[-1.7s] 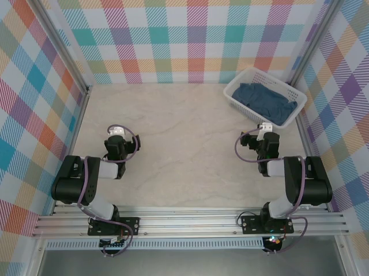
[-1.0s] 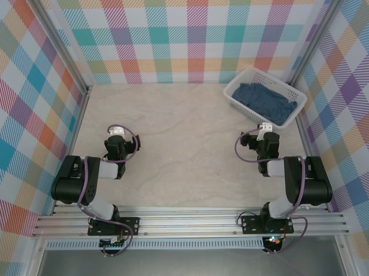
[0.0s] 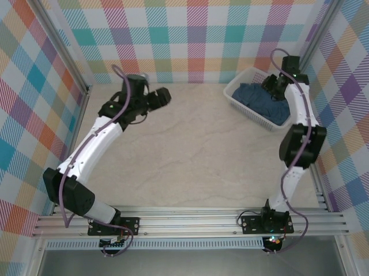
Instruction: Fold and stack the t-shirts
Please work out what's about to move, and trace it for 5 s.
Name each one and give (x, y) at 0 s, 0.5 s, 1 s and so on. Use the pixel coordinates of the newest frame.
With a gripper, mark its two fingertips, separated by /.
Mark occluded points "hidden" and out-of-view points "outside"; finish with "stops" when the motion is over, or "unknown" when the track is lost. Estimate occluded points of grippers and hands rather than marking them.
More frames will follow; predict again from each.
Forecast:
dark blue t-shirt: (264, 102) (263, 102) (258, 102) (238, 99) (217, 96) (194, 130) (201, 147) (199, 148) (196, 145) (181, 144) (165, 142)
robot's left gripper: (150, 101)/(165, 94) (159, 110)/(172, 105) (151, 112)/(164, 107) (149, 113)/(162, 108) (136, 115)/(151, 109) (118, 138)/(132, 131) (130, 170)/(141, 153) (153, 168)/(159, 155) (164, 126)/(164, 126) (131, 100)/(132, 100) (95, 117)/(96, 117)
robot's right gripper: (265, 87)/(272, 93) (258, 105)/(264, 110) (257, 107)/(257, 107) (273, 48)/(273, 48) (210, 48)/(210, 48) (165, 126)/(165, 126) (168, 174)/(168, 174) (177, 167)/(177, 167) (201, 132)/(212, 135) (248, 117)/(257, 133) (250, 112)/(253, 124)

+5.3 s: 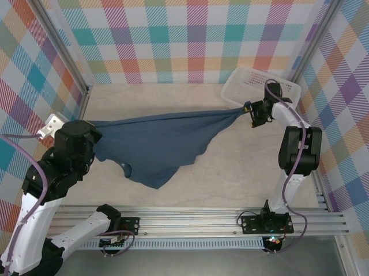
dark blue t-shirt: (155, 141) (163, 149) (166, 153) (166, 153) (154, 123) (159, 95) (156, 121) (154, 136) stops
robot's left gripper: (86, 124)/(86, 124) (122, 120)/(122, 120) (122, 132)/(123, 132) (120, 133)/(120, 133) (104, 91)/(105, 91) (89, 69)/(90, 69) (111, 169)/(122, 160) (114, 159)/(119, 153) (113, 157)/(119, 152) (118, 157)/(118, 157) (100, 139)/(100, 139)
robot's right gripper: (248, 111)/(251, 122) (230, 123)/(237, 132) (202, 123)/(212, 127) (204, 123)/(204, 123) (200, 91)/(200, 91) (214, 63)/(214, 63) (214, 152)/(222, 157) (215, 132)/(222, 135) (213, 138)/(219, 141) (218, 142)/(225, 147) (206, 123)/(214, 127)

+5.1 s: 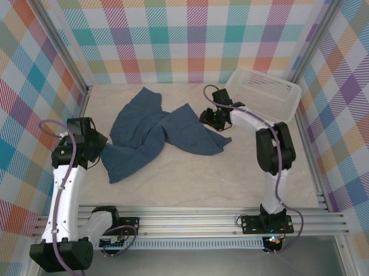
dark blue t-shirt: (155, 135) (154, 135) (153, 134) (155, 128) (157, 131) (165, 139) (167, 140) (167, 140) (167, 140) (164, 136) (156, 119)
robot's left gripper: (99, 142)/(99, 142) (101, 150)/(101, 150) (103, 150)/(103, 150) (104, 131)/(104, 131) (92, 139)/(92, 139) (108, 169)/(109, 168) (109, 165)/(109, 165) (109, 165)/(109, 165) (109, 165)/(109, 165) (107, 153)/(107, 153) (86, 99)/(86, 99)
robot's right gripper: (202, 121)/(210, 125) (193, 118)/(198, 120) (192, 117)/(192, 117) (194, 89)/(194, 89) (213, 145)/(214, 146) (230, 162)/(237, 167) (216, 152)/(221, 153) (215, 156)/(220, 157) (215, 158)/(219, 158) (218, 138)/(218, 138) (233, 94)/(233, 94)

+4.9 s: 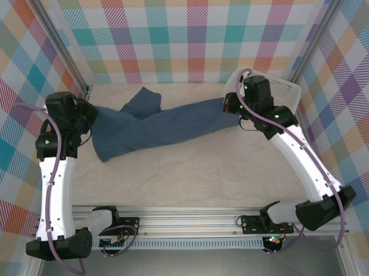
dark blue t-shirt: (156, 124) (156, 102) (147, 116) (143, 85) (140, 83) (154, 130) (158, 141) stops
white plastic basket: (262, 95) (262, 95) (262, 95) (262, 95) (262, 95) (262, 95) (262, 95) (262, 95) (262, 95) (262, 95) (269, 95)
robot's left gripper: (92, 108)/(92, 108) (35, 62)/(35, 62) (59, 13)/(59, 13) outside (84, 99)/(84, 98) (121, 185)/(121, 185) (121, 174)/(121, 174) (138, 156)/(138, 156) (133, 139)/(141, 130) (123, 134)/(129, 125) (113, 138)/(118, 129)
robot's right gripper: (228, 98)/(228, 98) (263, 74)/(263, 74) (238, 46)/(238, 46) (237, 24)/(237, 24) (227, 92)/(227, 92) (222, 156)/(222, 156) (225, 164)/(225, 164) (232, 169)/(232, 169) (225, 131)/(234, 134) (217, 113)/(223, 115) (232, 107)/(237, 110)

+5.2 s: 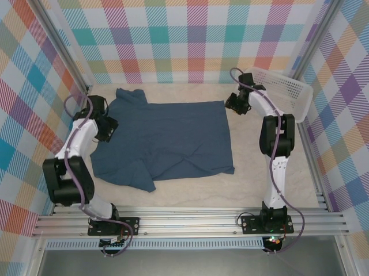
dark blue t-shirt: (159, 141) (159, 141) (153, 146) (151, 147) (166, 135) (169, 132) (171, 131) (171, 131) (171, 131) (170, 132) (168, 135)
robot's left gripper: (109, 136)/(113, 129) (113, 128)/(115, 124) (95, 147)/(98, 141) (112, 139)/(116, 132) (134, 119)/(139, 113) (135, 118)/(141, 111) (143, 144)/(151, 140) (145, 149)/(151, 146) (149, 150)/(150, 150) (132, 172)/(132, 172) (120, 196)/(120, 196)
robot's right gripper: (227, 107)/(233, 110) (207, 115)/(213, 118) (197, 121)/(203, 123) (193, 123)/(199, 126) (210, 119)/(216, 122) (215, 117)/(223, 120) (225, 129)/(235, 134) (229, 141)/(238, 146) (229, 141)/(238, 146) (229, 145)/(238, 149) (229, 151)/(239, 156)

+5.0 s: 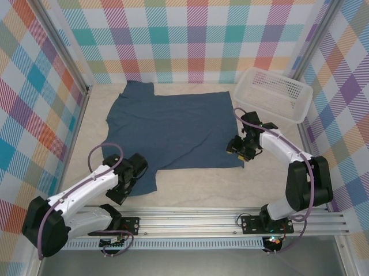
dark blue t-shirt: (168, 135) (168, 135) (168, 135) (169, 135) (169, 135) (170, 136) (170, 134) (170, 128) (170, 125) stops
robot's left gripper: (120, 196)/(120, 196) (122, 192)/(122, 192) (122, 190)/(122, 190) (122, 189)/(122, 189) (119, 188)/(119, 188) (123, 190)/(123, 190) (127, 173)/(128, 173) (124, 138)/(124, 138) (132, 114)/(132, 114) (123, 108)/(123, 108) (121, 109)/(121, 109)
robot's right gripper: (230, 152)/(239, 157) (240, 161)/(247, 166) (242, 164)/(246, 170) (242, 168)/(244, 172) (245, 168)/(245, 168) (247, 171)/(247, 171) (247, 161)/(247, 161) (246, 142)/(246, 142) (245, 138)/(245, 138) (243, 129)/(243, 129) (242, 126)/(242, 126)

